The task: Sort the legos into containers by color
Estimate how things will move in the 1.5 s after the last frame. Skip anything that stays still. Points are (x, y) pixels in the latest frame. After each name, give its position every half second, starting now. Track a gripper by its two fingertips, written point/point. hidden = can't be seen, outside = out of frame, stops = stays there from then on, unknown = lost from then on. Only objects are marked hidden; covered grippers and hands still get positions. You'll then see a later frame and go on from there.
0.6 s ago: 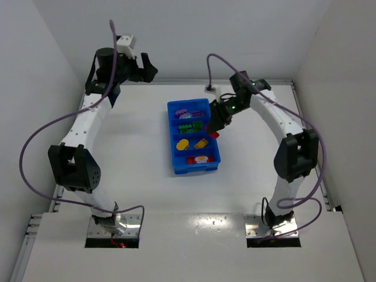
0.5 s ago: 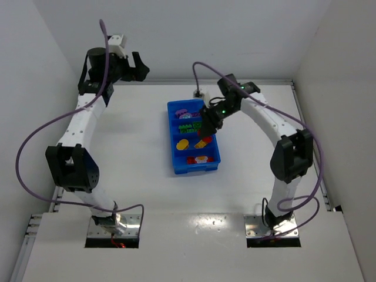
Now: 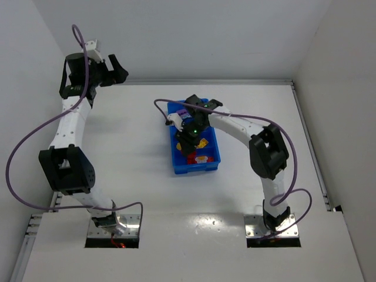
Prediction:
red lego brick: (189, 153) (186, 156) (184, 160) (182, 163)
robot's left gripper: (108, 75)/(127, 72) (107, 77)/(126, 74) (107, 80)/(125, 77) (132, 100)/(151, 102)
robot's right gripper: (184, 155)/(185, 151) (183, 161)/(184, 156) (184, 161)/(186, 153) (212, 112)/(222, 105)

